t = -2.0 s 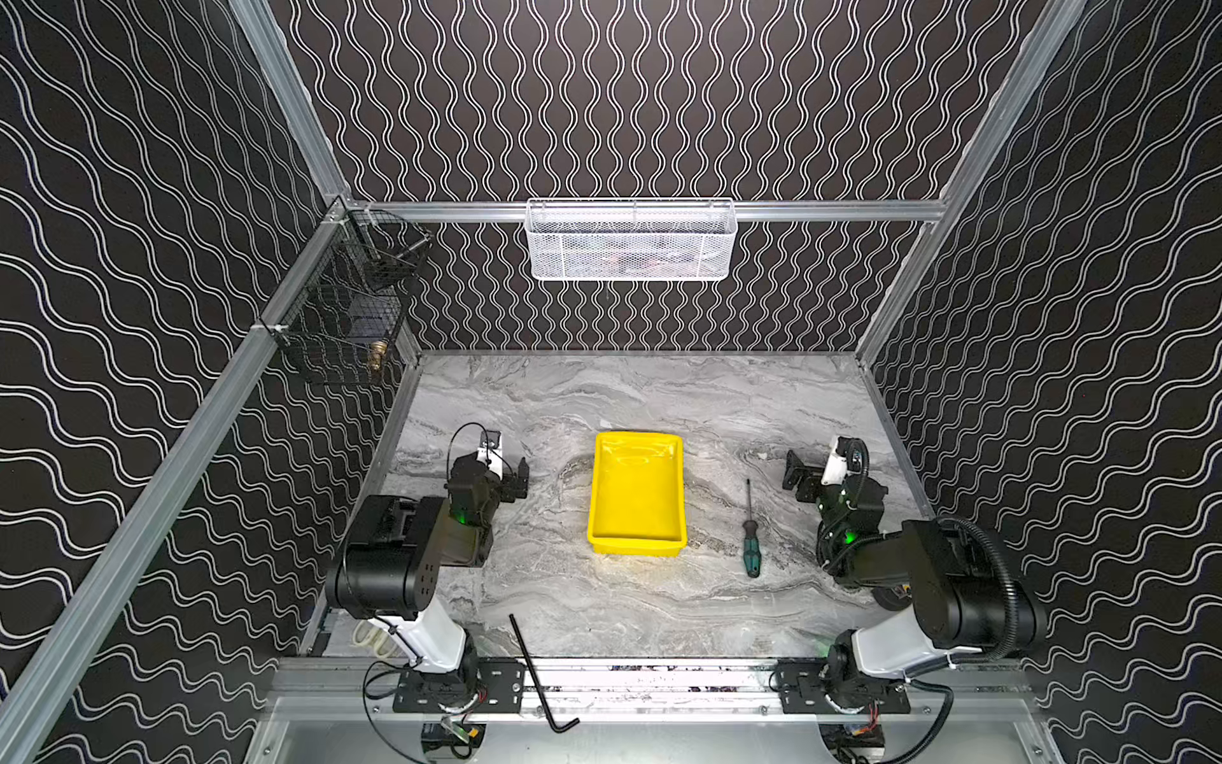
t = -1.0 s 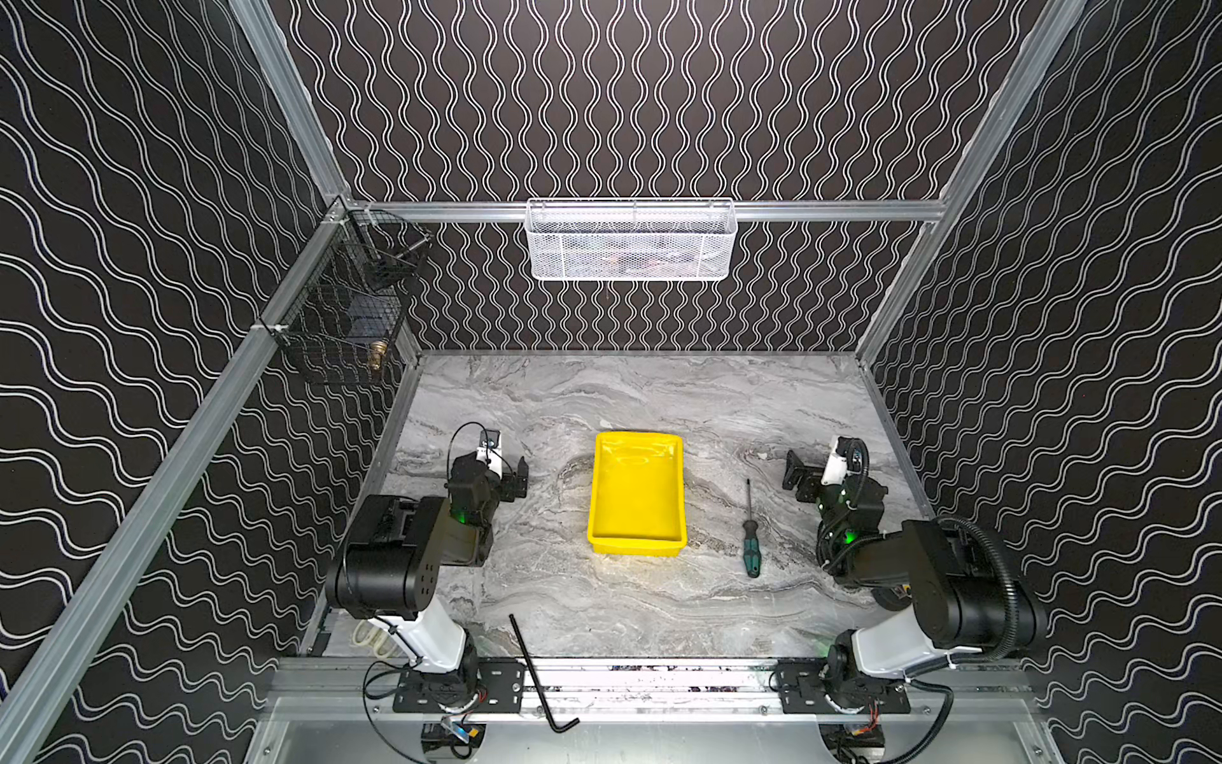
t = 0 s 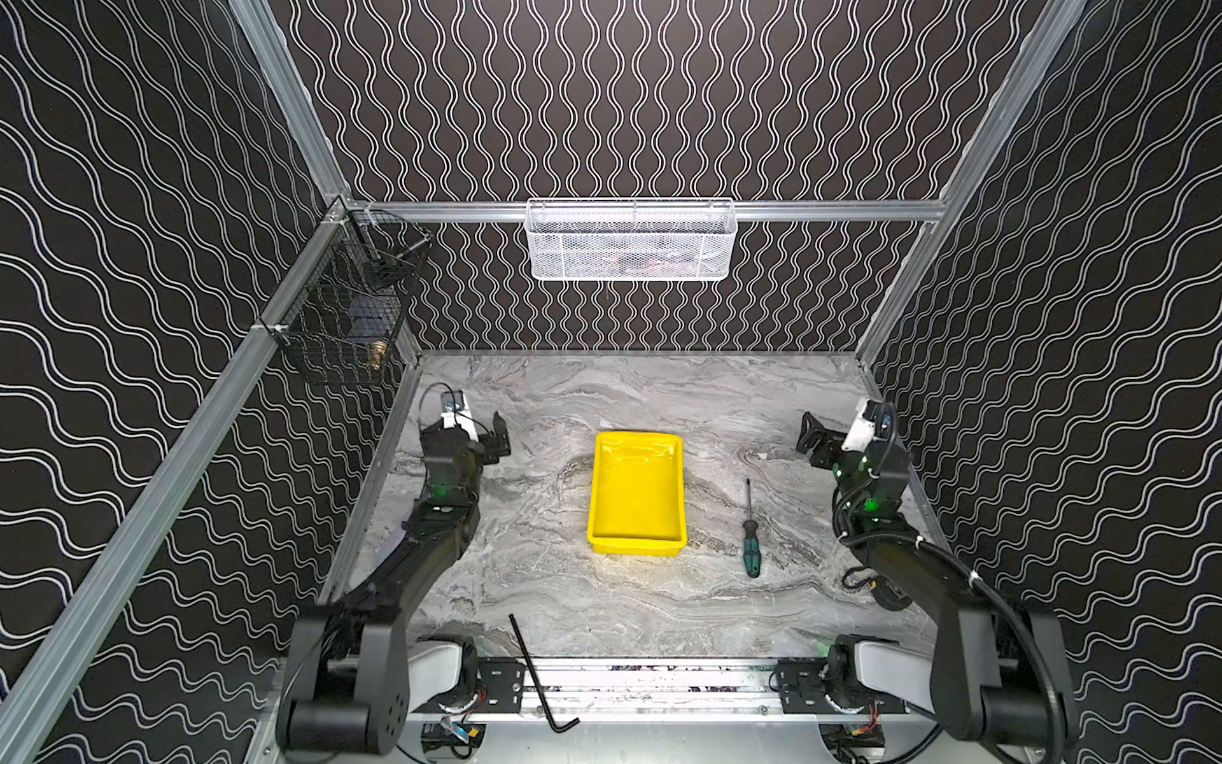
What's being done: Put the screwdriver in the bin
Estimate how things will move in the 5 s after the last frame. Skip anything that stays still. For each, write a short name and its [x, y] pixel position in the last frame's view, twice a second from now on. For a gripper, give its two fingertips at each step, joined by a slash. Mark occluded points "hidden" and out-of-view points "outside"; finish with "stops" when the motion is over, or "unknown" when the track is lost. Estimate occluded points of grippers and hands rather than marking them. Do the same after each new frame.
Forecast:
left gripper: [498, 413]/[453, 413] [508, 397]/[468, 392] [525, 445]/[485, 439] [533, 464]/[493, 457] [535, 469]/[495, 463] stops
right gripper: [806, 414]/[852, 418] [784, 416]/[826, 412] [769, 458]/[809, 453] [757, 488]/[795, 481] [745, 510]/[782, 503] [740, 532]/[773, 526] [740, 539]/[767, 534] [743, 541]/[763, 537] stops

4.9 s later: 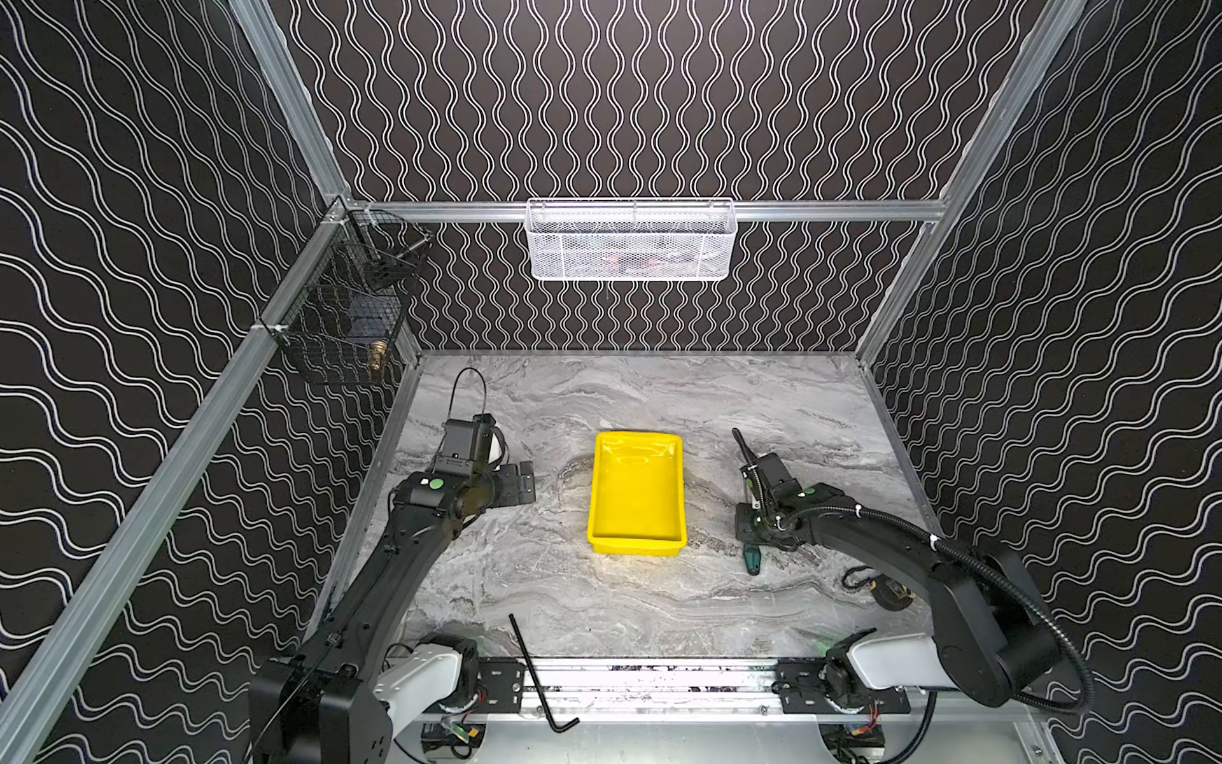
green-handled screwdriver: [750, 527] [748, 514] [740, 499] [701, 479] [658, 483] [645, 494] [640, 499] stops
right gripper: [741, 535]/[758, 533] [740, 525]/[757, 523] [733, 513]/[752, 511] [697, 495]/[714, 491] [654, 496]/[673, 490] [641, 507]/[659, 500] [636, 512]/[653, 504] [631, 512]/[655, 503] [627, 504]/[658, 493] [634, 484]/[666, 473] [667, 461]/[702, 452]

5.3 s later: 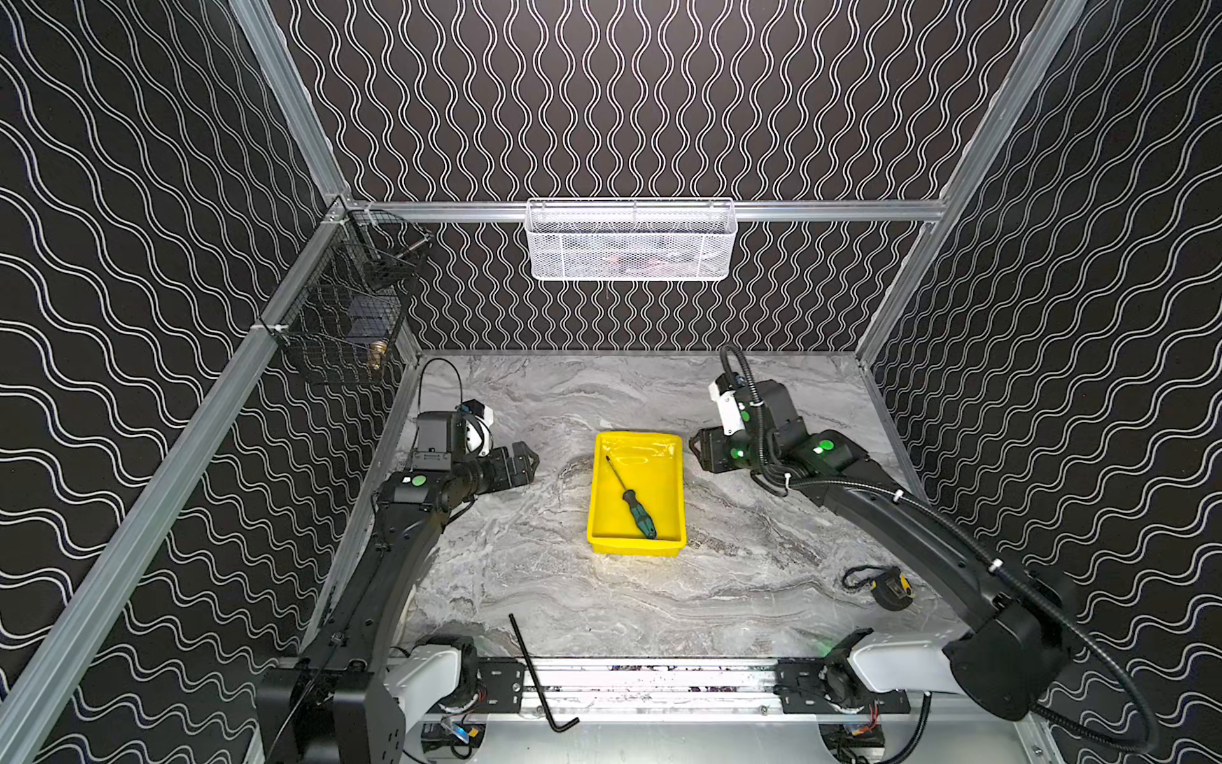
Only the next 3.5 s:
right gripper: [691, 447]/[727, 439] [729, 435]/[770, 431] [754, 431]/[798, 430] [767, 429]/[812, 432] [774, 439]/[818, 444] [790, 451]/[834, 456] stops

